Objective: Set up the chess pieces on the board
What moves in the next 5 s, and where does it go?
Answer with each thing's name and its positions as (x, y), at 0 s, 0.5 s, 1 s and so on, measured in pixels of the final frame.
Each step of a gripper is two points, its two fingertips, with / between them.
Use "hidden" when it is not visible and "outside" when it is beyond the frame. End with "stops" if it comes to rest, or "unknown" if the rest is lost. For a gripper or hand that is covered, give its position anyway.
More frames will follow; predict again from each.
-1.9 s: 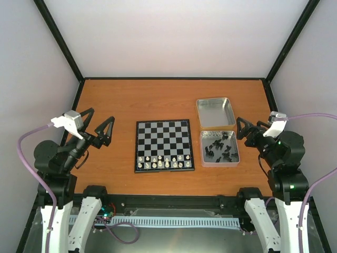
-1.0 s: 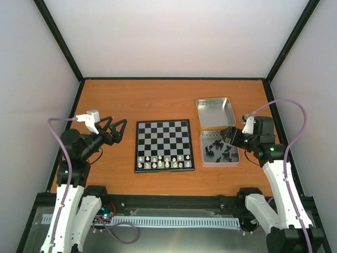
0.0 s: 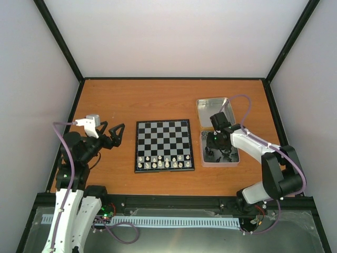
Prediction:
left gripper: (107, 122)/(124, 124) (107, 122)/(124, 124) (107, 122)/(124, 124) (106, 122)/(123, 124) (111, 123)/(127, 125) (121, 125)/(136, 127) (132, 126)/(144, 129) (142, 128)/(153, 130) (152, 130)/(161, 132) (163, 132)/(169, 134) (173, 133)/(178, 136)
right gripper: (208, 146)/(212, 149) (208, 146)/(212, 148) (207, 139)/(209, 141) (193, 129)/(195, 131) (186, 126)/(188, 127) (189, 127)/(191, 129) (192, 129)/(194, 131) (195, 131)/(197, 132) (198, 132)/(200, 134) (201, 134)/(203, 136) (204, 135)/(206, 137)

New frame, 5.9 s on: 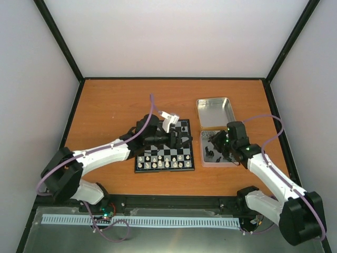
tall black chess piece: hidden hidden hidden hidden hidden (212, 152) (212, 152) (212, 152) (212, 152) (210, 147) (208, 140)
left gripper: (191, 137)/(192, 139) (199, 141)/(200, 145) (208, 145)/(207, 150) (208, 144)/(207, 148) (207, 143)/(207, 146) (204, 142)/(204, 144) (195, 142)/(195, 144) (192, 143)/(192, 145) (192, 143)/(192, 145) (194, 144)/(194, 146) (197, 145)/(198, 148)
right gripper: (210, 138)/(211, 140) (208, 142)/(209, 144) (206, 145)/(207, 149) (207, 144)/(209, 149) (209, 143)/(212, 149) (210, 143)/(213, 149) (208, 146)/(213, 149) (208, 147)/(213, 150) (209, 147)/(213, 150) (209, 143)/(211, 145) (208, 135)/(210, 138)

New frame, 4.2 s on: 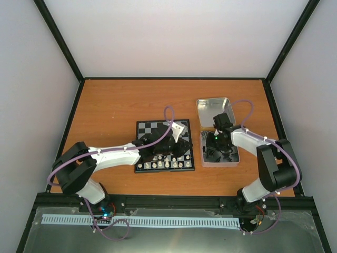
tall black chess piece: (211, 151) (210, 143) (204, 140) (188, 133) (165, 123) (142, 112) (138, 118) (137, 122) stops
left gripper: (192, 143)/(192, 145) (195, 144)/(196, 147) (200, 145)/(201, 147) (188, 138)/(190, 140) (166, 126)/(168, 128) (143, 114)/(146, 115) (138, 120)/(141, 121) (137, 123)/(140, 124) stops
right gripper: (209, 147)/(212, 149) (209, 139)/(211, 141) (204, 134)/(206, 137) (197, 132)/(199, 135) (191, 132)/(192, 135) (184, 132)/(186, 134) (176, 132)/(178, 134) (172, 132)/(174, 134) (172, 132)/(174, 134) (172, 131)/(174, 133) (172, 129)/(174, 131)

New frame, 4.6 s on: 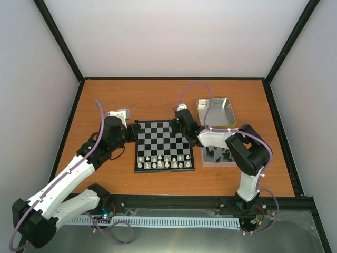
tall black chess piece: (137, 123) (137, 123) (136, 124) (136, 124) (136, 124) (137, 124) (140, 125) (150, 126) (174, 130) stops
left gripper: (137, 124)/(140, 125) (137, 124)/(140, 126) (136, 125)/(140, 126) (136, 125)/(140, 126) (136, 125)/(140, 126) (137, 125)/(140, 127) (140, 126)/(143, 128) (150, 127)/(152, 129) (174, 131)/(175, 134) (174, 132)/(176, 137) (171, 128)/(176, 140)
right gripper: (172, 130)/(174, 132) (172, 129)/(174, 130) (171, 129)/(175, 129) (172, 129)/(176, 130) (173, 130)/(177, 130) (173, 130)/(178, 130) (173, 125)/(178, 126) (174, 116)/(178, 119) (174, 122)/(179, 127) (175, 129)/(177, 132) (175, 129)/(177, 131)

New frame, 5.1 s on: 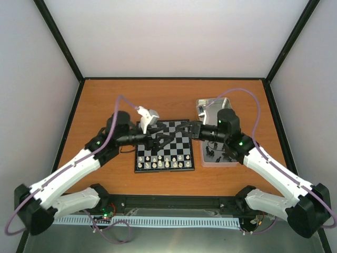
tall black chess piece: (174, 132) (176, 119) (173, 120) (173, 122) (173, 123) (173, 123) (173, 122) (172, 123) (165, 129) hidden hidden
left gripper: (166, 126)/(174, 138) (170, 123)/(172, 126) (172, 119)/(174, 122) (173, 120)/(174, 123) (173, 122)/(174, 124) (173, 121)/(174, 124) (173, 120)/(174, 123) (172, 122)/(173, 124) (164, 128)/(164, 130) (155, 129)/(157, 130) (154, 126)/(158, 126)
right gripper: (176, 127)/(177, 130) (178, 115)/(178, 118) (175, 116)/(175, 119) (175, 119)/(175, 121) (174, 120)/(175, 123) (175, 119)/(175, 122) (175, 118)/(175, 121) (174, 118)/(175, 121) (184, 115)/(189, 126) (194, 120)/(199, 134) (196, 123)/(200, 138)

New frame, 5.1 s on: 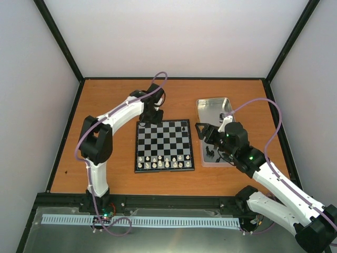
black chess piece: (215, 145) hidden hidden hidden (215, 145) (215, 145) hidden hidden (196, 126) (177, 127) (172, 132)
left gripper: (155, 125)/(159, 125) (154, 125)/(158, 125) (152, 126)/(157, 126) (151, 125)/(155, 127) (150, 123)/(151, 128) (151, 127)/(151, 135) (154, 128)/(153, 135) (156, 129)/(154, 135) (165, 125)/(166, 128) (170, 125)/(171, 129) (171, 128)/(171, 132)
right gripper: (196, 124)/(200, 138) (195, 125)/(200, 139) (195, 126)/(200, 140) (201, 129)/(205, 140) (210, 136)/(214, 141) (209, 142)/(214, 145) (209, 145)/(214, 147) (210, 145)/(213, 147) (196, 128)/(197, 131) (177, 128)/(178, 131) (172, 132)/(173, 134)

